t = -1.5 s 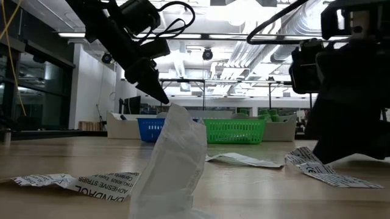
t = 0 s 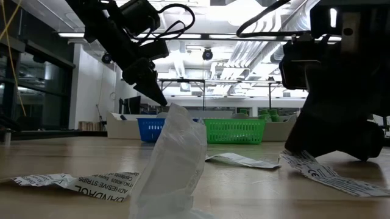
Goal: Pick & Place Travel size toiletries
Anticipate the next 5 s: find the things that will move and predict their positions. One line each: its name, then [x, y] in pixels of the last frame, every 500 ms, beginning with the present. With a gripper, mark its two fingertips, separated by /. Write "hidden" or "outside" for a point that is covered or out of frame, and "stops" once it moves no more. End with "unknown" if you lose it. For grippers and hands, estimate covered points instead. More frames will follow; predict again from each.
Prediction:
printed bandage wrapper strip: [329, 175] [335, 168] [341, 161] [297, 113] [265, 108] [253, 105] [244, 103] [242, 103] [240, 102] [234, 92] [221, 71]
robot's left gripper: [165, 103]/[165, 104] [164, 104]/[164, 105] [164, 104]/[164, 105] [166, 103]/[167, 103] [166, 103]/[168, 102] [166, 103]/[168, 103] [166, 103]/[168, 103] [166, 103]/[168, 103] [166, 103]/[168, 103] [184, 88]/[186, 83] [202, 67]/[204, 58]
robot's right gripper: [297, 163]/[299, 170] [302, 166]/[302, 167] [307, 140]/[307, 140] [282, 93]/[282, 93] [258, 90]/[258, 90] [246, 88]/[246, 88] [240, 87]/[240, 87] [237, 83]/[237, 83] [242, 88]/[242, 88] [238, 78]/[238, 78] [228, 58]/[229, 58]

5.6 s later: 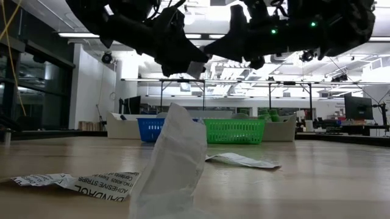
printed bandage wrapper strip: [198, 64] [197, 68] [193, 78] [170, 106] hidden hidden hidden hidden hidden hidden hidden
robot's left gripper: [205, 71]/[208, 61] [202, 74]/[202, 73] [196, 85]/[196, 85] [171, 111]/[171, 111] [164, 114]/[166, 115] [167, 93]/[169, 92] [161, 87]/[162, 86] [158, 87]/[160, 86] stops
robot's right gripper: [207, 49]/[207, 49] [205, 55]/[205, 55] [203, 40]/[207, 45] [206, 35]/[216, 48] [207, 41]/[217, 53] [227, 59]/[218, 69] [247, 79]/[219, 80] [259, 142]/[214, 129] [261, 164]/[217, 154] [259, 173]/[233, 166] [254, 172]/[250, 170]

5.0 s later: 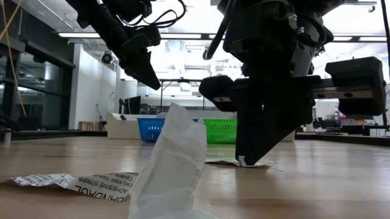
white paper wrapper strip: [238, 162] [243, 160] [238, 112] [235, 99] [231, 85] [225, 59] [212, 45] [203, 45] [200, 50] [197, 54] hidden
robot's left gripper: [158, 89]/[159, 87] [156, 89]/[157, 88] [159, 84]/[160, 83] [171, 78]/[171, 77] [181, 74]/[179, 71] [200, 70]/[194, 66] [202, 54]/[192, 47] [201, 49]/[188, 42] [199, 52]/[193, 49] [195, 57]/[195, 57] [188, 91]/[188, 91]
robot's right gripper: [254, 172]/[250, 170] [249, 160]/[249, 160] [235, 105]/[235, 105] [242, 96]/[242, 96] [237, 82]/[237, 82] [235, 56]/[235, 56] [219, 35]/[219, 35] [211, 41]/[211, 41] [208, 44]/[208, 44] [208, 46]/[208, 47] [217, 23]/[211, 39]

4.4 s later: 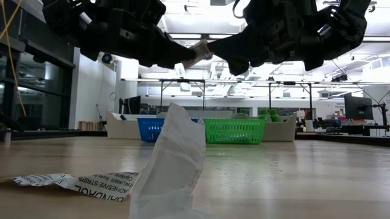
bandage wrapper with bold lettering: [79, 185] [79, 185] [79, 185] [79, 185] [79, 185] [79, 185] [79, 185] [79, 185] [79, 185] [76, 184] [48, 195]
robot's left gripper: [195, 56]/[195, 56] [193, 82]/[193, 82] [169, 111]/[169, 111] [168, 110]/[170, 111] [149, 99]/[145, 97] [113, 103]/[118, 93] [99, 84]/[108, 69] [102, 114]/[123, 105] [43, 142]/[75, 134] [15, 184]/[51, 181] outside
robot's right gripper: [208, 46]/[208, 46] [215, 26]/[209, 41] [220, 24]/[214, 41] [220, 28]/[215, 46] [237, 39]/[226, 57] [243, 40]/[231, 60] [256, 52]/[244, 74] [309, 57]/[283, 83] outside/[342, 77] outside/[374, 76] outside/[374, 76]

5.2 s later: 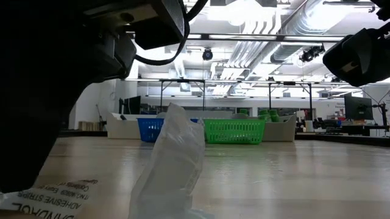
bandage wrapper with bold lettering: [37, 199] [23, 192] [64, 163] [164, 114] [168, 113] [165, 113] hidden hidden hidden hidden hidden
robot's left gripper: outside outside [86, 145]/[86, 145] [161, 108]/[161, 108] [166, 104]/[166, 104] [164, 106]/[164, 107] [162, 107]/[170, 109] [163, 92]/[172, 93] [175, 83]/[193, 70] [159, 118]/[186, 98] [175, 118]/[208, 92]
robot's right gripper: outside/[374, 76] outside/[374, 76] outside/[371, 75] [383, 22]/[329, 62] [373, 28]/[323, 63] [322, 47]/[293, 69] [319, 54]/[291, 76] [354, 53]/[311, 78] [360, 58]/[317, 83] outside/[389, 80] outside

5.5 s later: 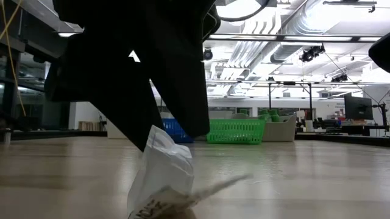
translucent white wrapper: [168, 179] [171, 187] [167, 130] [169, 118] [171, 117] hidden hidden hidden hidden hidden hidden
robot's left gripper: [162, 153]/[197, 132] [143, 185]/[164, 176] [166, 154]/[166, 154] [161, 53]/[161, 53] [151, 97]/[151, 97] [170, 115]/[170, 115] [169, 117]/[176, 117] [172, 94]/[180, 95] [166, 87]/[173, 90] [144, 58]/[147, 55] [124, 49]/[126, 44]
robot's right gripper: outside outside outside outside/[369, 59] [335, 44]/[317, 66] [314, 70]/[303, 82] [308, 79]/[299, 89] [302, 69]/[294, 83] [291, 59]/[287, 77] [304, 2]/[288, 25] [307, 2]/[290, 23]

